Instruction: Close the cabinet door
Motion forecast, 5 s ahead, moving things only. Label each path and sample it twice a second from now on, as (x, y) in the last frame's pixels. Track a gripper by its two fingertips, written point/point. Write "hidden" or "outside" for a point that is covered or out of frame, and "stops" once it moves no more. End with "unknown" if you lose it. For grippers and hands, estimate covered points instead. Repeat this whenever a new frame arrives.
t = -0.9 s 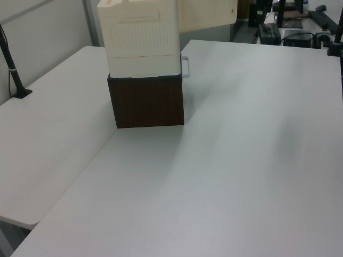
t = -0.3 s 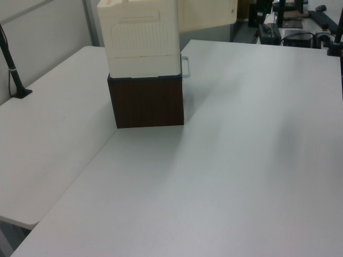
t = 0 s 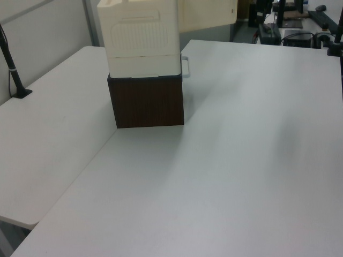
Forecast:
cream cabinet door with copper handle: (208, 10) (208, 10) (208, 10) (208, 10) (208, 10) (208, 10) (208, 10) (209, 10) (211, 12) (211, 14) (205, 19)
gripper: (268, 12)/(261, 21) (268, 12)/(261, 21) (265, 14)/(262, 21) (251, 10)/(250, 10) outside outside outside outside outside outside (205, 8)/(205, 8)

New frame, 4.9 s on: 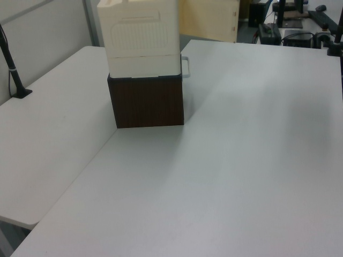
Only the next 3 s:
cream cabinet door with copper handle: (209, 18) (193, 22) (179, 26) stops
gripper: (208, 6)/(208, 6) (194, 17)/(194, 16) (182, 19)/(182, 19) (187, 19)/(187, 18) (231, 20)/(231, 20) (272, 12)/(266, 16) (267, 17)/(259, 24)

